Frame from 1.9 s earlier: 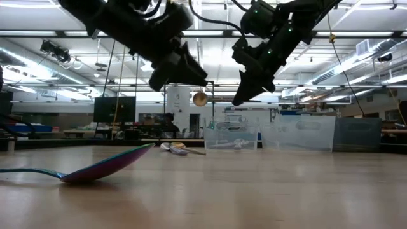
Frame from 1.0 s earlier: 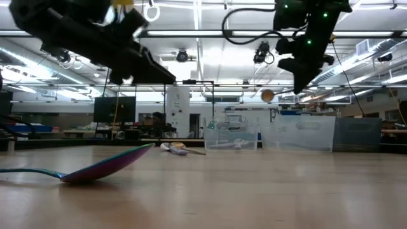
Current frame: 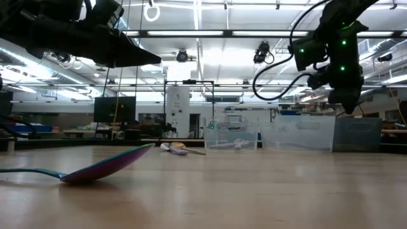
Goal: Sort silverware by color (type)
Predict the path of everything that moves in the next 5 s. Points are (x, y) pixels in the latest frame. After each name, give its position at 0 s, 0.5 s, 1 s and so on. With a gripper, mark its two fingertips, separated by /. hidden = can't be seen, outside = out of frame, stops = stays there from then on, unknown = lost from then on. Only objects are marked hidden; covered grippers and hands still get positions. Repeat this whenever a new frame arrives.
round-bowled wooden spoon: (343, 113) (351, 130) stops
iridescent metal spoon: (78, 167) (78, 167) (78, 167) (78, 167) (78, 167) (78, 167) (78, 167) (80, 167) (108, 149) (142, 126) (176, 103)
robot's left gripper: (161, 60)/(161, 60) (161, 60)/(160, 60) (159, 81)/(159, 81) (143, 106)/(141, 103) (92, 106)/(79, 96) (73, 129)/(55, 120) (58, 146)/(27, 147) (34, 186)/(14, 193) (85, 143)/(84, 143) (146, 114)/(146, 114) (183, 102)/(183, 102)
robot's right gripper: (350, 112)/(350, 111) (344, 117)/(344, 114) (340, 111)/(340, 108) (317, 99)/(320, 97) (273, 78)/(276, 77) (256, 81)/(258, 81) (257, 86)/(259, 85) (263, 91)/(264, 90) (269, 94)/(269, 93) (271, 91)/(271, 90) (275, 76)/(274, 76)

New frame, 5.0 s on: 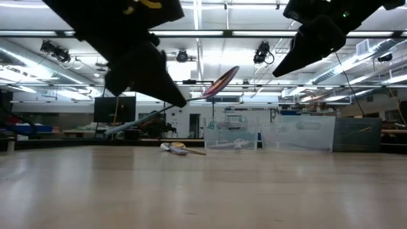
iridescent metal spoon: (176, 103) (216, 89) (244, 71) (252, 51) (252, 51) (254, 43) (255, 38) (254, 41) (268, 65) (283, 91) (288, 112)
robot's left gripper: (183, 102)/(183, 102) (222, 92)/(222, 93) (246, 74)/(246, 74) (256, 49)/(256, 49) (262, 57)/(262, 57) (254, 37)/(255, 37) (257, 31)/(257, 31) (253, 40)/(254, 40) (239, 81)/(244, 79) (222, 108)/(225, 107) (216, 119)/(218, 118)
robot's right gripper: (275, 76)/(274, 76) (284, 77)/(284, 77) (290, 81)/(290, 81) (274, 74)/(275, 74) (269, 86)/(270, 86) (255, 69)/(255, 71) (240, 54)/(241, 55) (242, 60)/(242, 60) (260, 81)/(261, 81) (288, 110)/(289, 110) (298, 132)/(299, 132)

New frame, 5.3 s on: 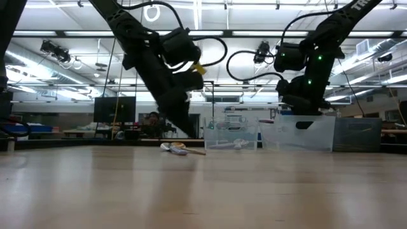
iridescent metal spoon: (289, 125) (289, 126) (289, 128) (289, 135) stops
spoon with lilac handle: (174, 149) (174, 149) (174, 149) (174, 149) (175, 150) (175, 150) (175, 146) (191, 130) (207, 114) (220, 85) (229, 81)
robot's left gripper: (196, 136)/(197, 137) (179, 140)/(173, 142) (180, 139)/(174, 141) (178, 140)/(172, 142) (174, 142)/(165, 144) (170, 150)/(161, 152) (164, 151)/(163, 151) (184, 134)/(184, 134) (196, 123)/(196, 123) (218, 88)/(218, 88) (227, 84)/(227, 84)
robot's right gripper: (296, 134)/(300, 133) (288, 116)/(294, 117) (279, 119)/(283, 118) (288, 128)/(293, 126) (282, 101)/(287, 102) (281, 107)/(285, 108) (275, 99)/(278, 102) (272, 96)/(274, 98) (272, 96)/(275, 98) (276, 97)/(280, 97) (279, 101)/(284, 101)

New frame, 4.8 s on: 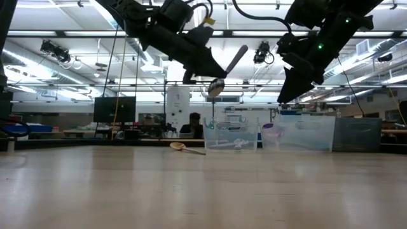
spoon with lilac handle: (228, 71) (231, 96) (230, 113) (228, 129) (227, 142) stops
light wooden spoon: (186, 149) (186, 149) (186, 149) (186, 149) (186, 149) (186, 149) (185, 149) (179, 149) (185, 135) (216, 103) (232, 87)
robot's left gripper: (225, 76)/(225, 76) (230, 99)/(230, 98) (225, 108)/(225, 108) (221, 109)/(225, 105) (208, 112)/(203, 114) (197, 132)/(191, 133) (188, 146)/(182, 148) (170, 153)/(166, 153) (180, 139)/(180, 139) (205, 108)/(205, 108) (227, 91)/(227, 91)
robot's right gripper: (279, 102)/(284, 102) (280, 100)/(284, 100) (280, 98)/(284, 98) (279, 97)/(283, 98) (279, 97)/(283, 98) (277, 96)/(281, 97) (274, 93)/(278, 94) (275, 93)/(278, 95) (277, 95)/(280, 97) (278, 90)/(281, 92) (265, 77)/(267, 80)

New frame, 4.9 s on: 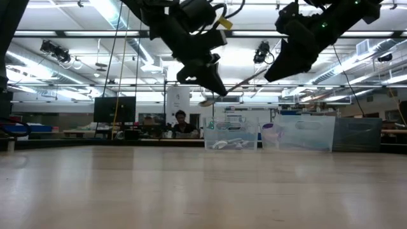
light wooden spoon: (231, 89) (236, 77) (239, 69) (242, 69) (242, 69) (256, 85) (307, 101) (322, 114) (337, 127) (348, 136) (350, 137)
robot's left gripper: (224, 94)/(224, 94) (232, 81)/(231, 81) (235, 69)/(235, 69) (236, 66)/(236, 67) (237, 65)/(236, 67) (239, 63)/(240, 70) (238, 80)/(239, 81) (218, 81)/(218, 82) (181, 76)/(180, 77) (157, 67)/(157, 66) (139, 69)/(139, 67)
robot's right gripper: (266, 77)/(269, 80) (257, 70)/(260, 74) (255, 71)/(256, 73) (253, 68)/(253, 68) (253, 68)/(253, 68) (266, 82)/(266, 82) (313, 95)/(314, 95) (331, 103)/(331, 103) (335, 117)/(337, 116) (321, 114)/(330, 110) (267, 92)/(270, 95)

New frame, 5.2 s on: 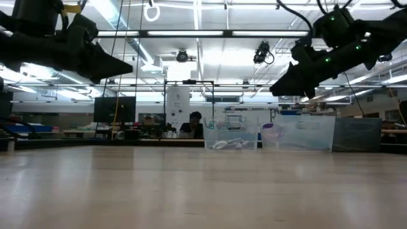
robot's left gripper: (133, 69)/(133, 68) (122, 72)/(122, 71) (117, 67)/(117, 67) (115, 61)/(114, 60) stops
robot's right gripper: (269, 90)/(272, 95) (290, 73)/(292, 76) (298, 72)/(299, 76) (301, 64)/(302, 69) stops

